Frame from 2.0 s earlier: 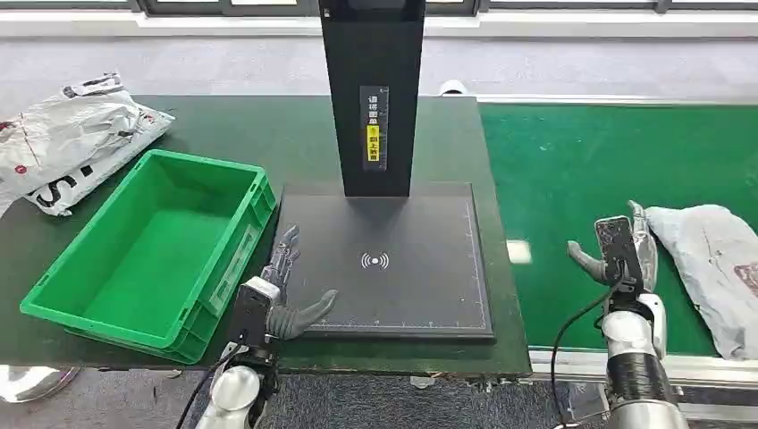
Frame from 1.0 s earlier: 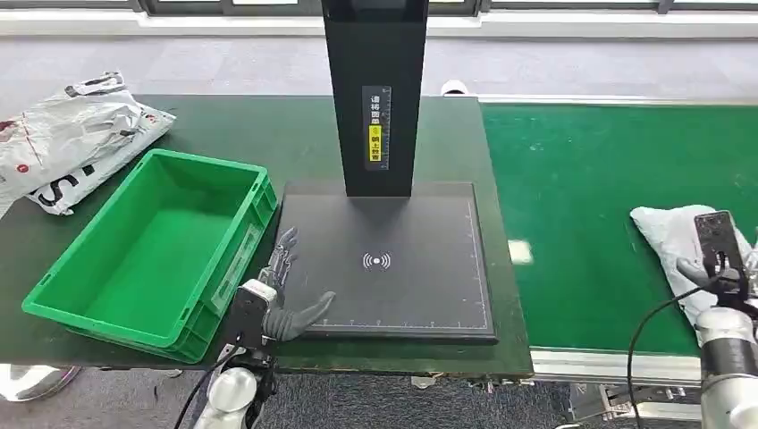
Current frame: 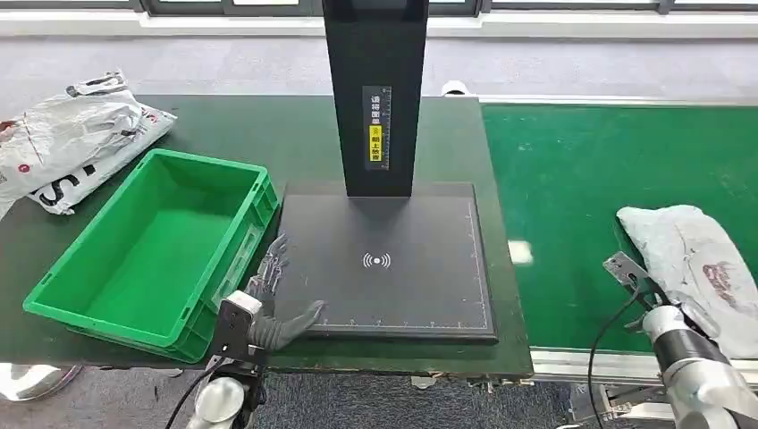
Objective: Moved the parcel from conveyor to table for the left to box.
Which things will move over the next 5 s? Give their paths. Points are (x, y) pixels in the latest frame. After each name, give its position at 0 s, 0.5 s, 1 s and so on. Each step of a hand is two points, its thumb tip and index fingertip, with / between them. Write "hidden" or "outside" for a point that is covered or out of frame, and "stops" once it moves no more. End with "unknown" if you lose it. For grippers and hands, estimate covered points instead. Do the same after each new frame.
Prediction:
white plastic mailer parcel: (695, 277) (689, 277) (683, 277) (676, 277) (669, 277) (661, 276) (653, 277) (648, 279) (642, 280) (593, 225) (557, 181)
white plastic mailer parcel: hidden hidden hidden hidden hidden (753, 229) (751, 233) (749, 237) (747, 241) (743, 245) (742, 249)
right robot hand: (659, 290)/(695, 299) (650, 280)/(686, 280) (642, 269)/(677, 261) (634, 258)/(668, 242) (634, 276)/(671, 268) (631, 288)/(667, 285) (623, 290)/(657, 288) (620, 291)/(652, 290) (617, 292)/(648, 290) (585, 255)/(613, 236) (551, 231)/(578, 204)

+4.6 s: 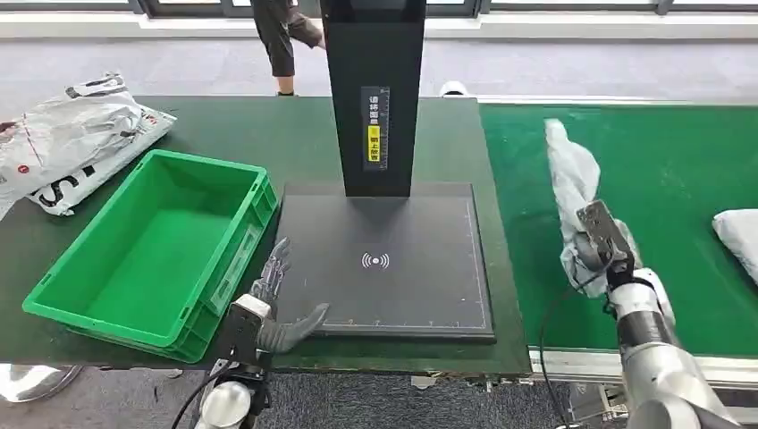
white plastic mailer parcel: (582, 211) (551, 173) (471, 197) (392, 220) (380, 229) (368, 237) (355, 245) (355, 251) (357, 254) stops
white plastic mailer parcel: (743, 245) (741, 250) (739, 255) (737, 261) (735, 265) (734, 269) (732, 273) (728, 276) (723, 279) (718, 280) (713, 281)
left robot hand: (326, 306)/(287, 239) (333, 303)/(293, 237) (336, 302)/(297, 236) (339, 300)/(301, 235) (338, 300)/(300, 235) (337, 300)/(299, 236) (336, 300)/(298, 237) (335, 302)/(297, 237) (335, 302)/(297, 237) (334, 304)/(295, 238) (354, 303)/(332, 244)
right robot hand: (577, 245)/(604, 223) (545, 228)/(572, 199) (468, 248)/(495, 221) (392, 268)/(418, 243) (382, 269)/(404, 244) (372, 271)/(389, 245) (362, 273)/(374, 247) (376, 279)/(399, 223) (393, 271)/(412, 216) (425, 261)/(433, 207) (442, 266)/(457, 201)

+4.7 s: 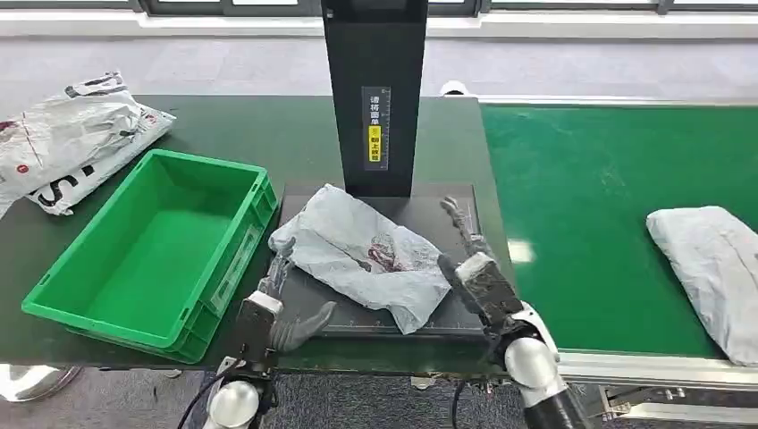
white plastic mailer parcel: (360, 256) (360, 259) (360, 262) (356, 266) (347, 267) (334, 265) (326, 237) (284, 175) (169, 117) (97, 119) (87, 209)
white plastic mailer parcel: (717, 281) (711, 281) (706, 282) (699, 281) (692, 282) (688, 283) (684, 283) (678, 283) (669, 282) (661, 281) (655, 281)
left robot hand: (333, 305)/(294, 239) (368, 302)/(357, 247) (403, 300)/(421, 254) (408, 303)/(432, 272) (393, 297)/(413, 277) (383, 288)/(402, 270) (380, 255)/(399, 234) (343, 179)/(354, 154) (247, 101)/(239, 72) (181, 89)/(162, 62) (158, 177)/(143, 156)
right robot hand: (441, 260)/(445, 200) (443, 270)/(466, 202) (446, 280)/(486, 204) (444, 272)/(493, 193) (447, 254)/(497, 181) (470, 246)/(520, 183) (509, 269)/(559, 213) (528, 309)/(579, 252) (505, 318)/(558, 252) (491, 317)/(547, 245) (493, 301)/(553, 231)

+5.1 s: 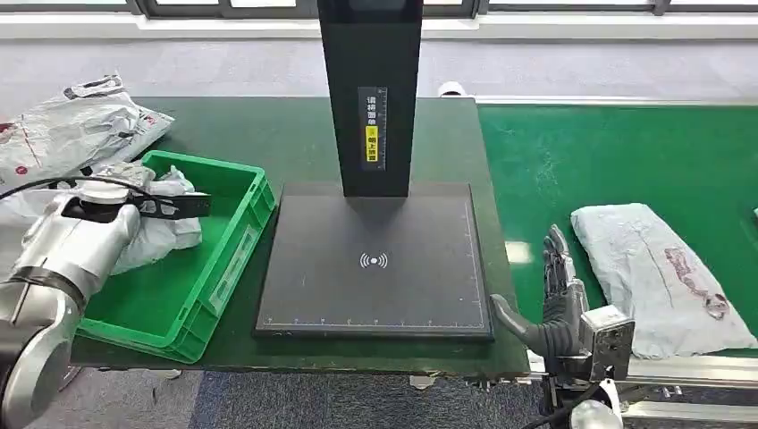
white plastic mailer parcel: (85, 228) (88, 233) (91, 239) stops
white plastic mailer parcel: (654, 281) (647, 280) (640, 280) (633, 279) (627, 279) (619, 279) (612, 279) (603, 273) (593, 265) (574, 238) (536, 224)
white mailer parcel with red print: (756, 213) (755, 217) (752, 221) (750, 225) (747, 230) (745, 235) (743, 240) (741, 246) (739, 253) (737, 260) (735, 269)
left robot hand: (154, 194)/(140, 175) (152, 144)/(105, 109) (150, 93)/(71, 42) (192, 105)/(106, 37) (297, 211)/(245, 124) (331, 246)/(289, 155) (334, 254)/(291, 162) (333, 254)/(288, 164) (332, 254)/(284, 164) (324, 255)/(273, 166) (322, 254)/(267, 166)
right robot hand: (494, 297)/(554, 228) (497, 294)/(560, 227) (500, 290)/(566, 226) (531, 279)/(596, 217) (604, 255)/(662, 198) (618, 264)/(655, 230) (595, 274)/(621, 256) (587, 269)/(613, 254) (583, 260)/(607, 244) (590, 226)/(611, 208) (557, 210)/(575, 184)

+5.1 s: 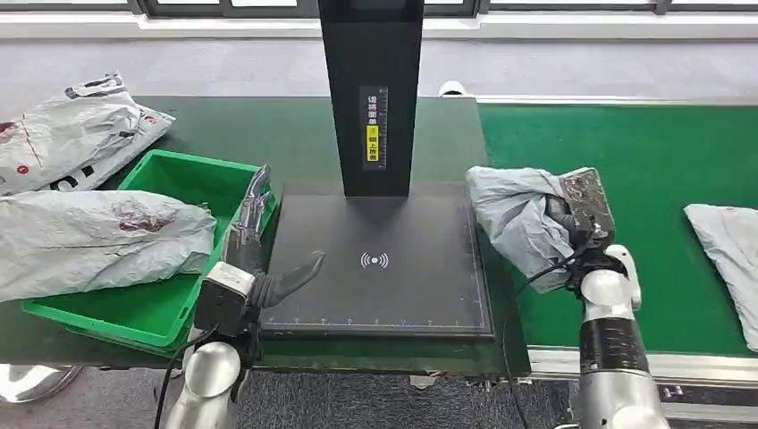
white plastic mailer parcel: (527, 223) (453, 228) (415, 239) (397, 246) (390, 248) (387, 251) (387, 255) stops
white mailer parcel with red print: (734, 270) (731, 274) (727, 276) (721, 277) (716, 277) (712, 277) (707, 277) (702, 277) (694, 277) (688, 277) (682, 277)
left robot hand: (322, 254)/(267, 166) (327, 253)/(273, 165) (331, 251)/(279, 163) (338, 242)/(288, 156) (340, 236)/(292, 153) (337, 239)/(288, 159) (331, 247)/(283, 166) (342, 258)/(306, 183) (417, 287)/(442, 236) (412, 299)/(435, 261) (407, 310)/(429, 286)
right robot hand: (548, 207)/(566, 180) (467, 212)/(482, 182) (403, 229)/(420, 199) (369, 243)/(386, 209) (360, 242)/(375, 207) (396, 239)/(411, 188) (459, 241)/(473, 162) (510, 243)/(535, 146) (515, 245)/(591, 169) (518, 244)/(600, 174) (522, 243)/(608, 178)

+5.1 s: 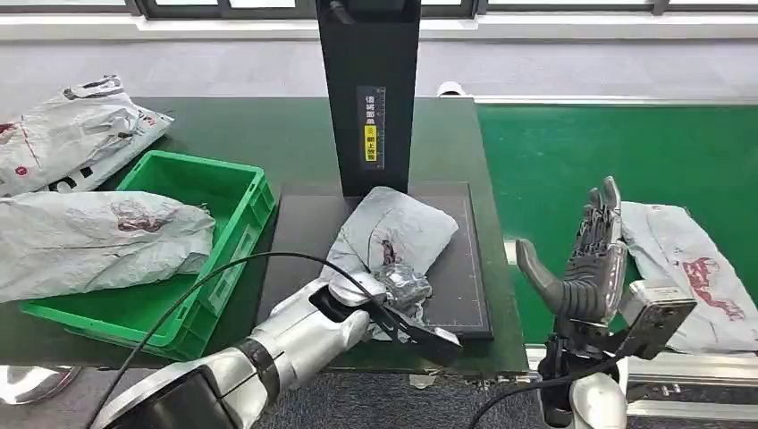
white plastic mailer parcel: (388, 261) (387, 229) (294, 158) (211, 119) (175, 143) (140, 167) (151, 182) (175, 194) (198, 206) stops
white mailer parcel with red print: (681, 277) (674, 277) (667, 277) (661, 276) (654, 275) (648, 275) (641, 275) (634, 275) (627, 275) (621, 275) (613, 275)
left robot hand: (406, 313)/(428, 292) (401, 232)/(415, 207) (312, 134)/(302, 98) (228, 80)/(201, 34) (183, 95)/(151, 48) (137, 110)/(102, 61) (163, 116)/(128, 63) (208, 120)/(172, 62) (252, 124)/(217, 62) (310, 223)/(291, 134) (332, 271)/(318, 164)
right robot hand: (522, 243)/(610, 179) (542, 245)/(638, 186) (554, 246)/(655, 192) (558, 250)/(660, 199) (551, 260)/(647, 207) (545, 269)/(635, 215) (543, 269)/(631, 214) (542, 265)/(630, 211) (541, 262)/(629, 207) (598, 251)/(654, 201) (605, 256)/(637, 225)

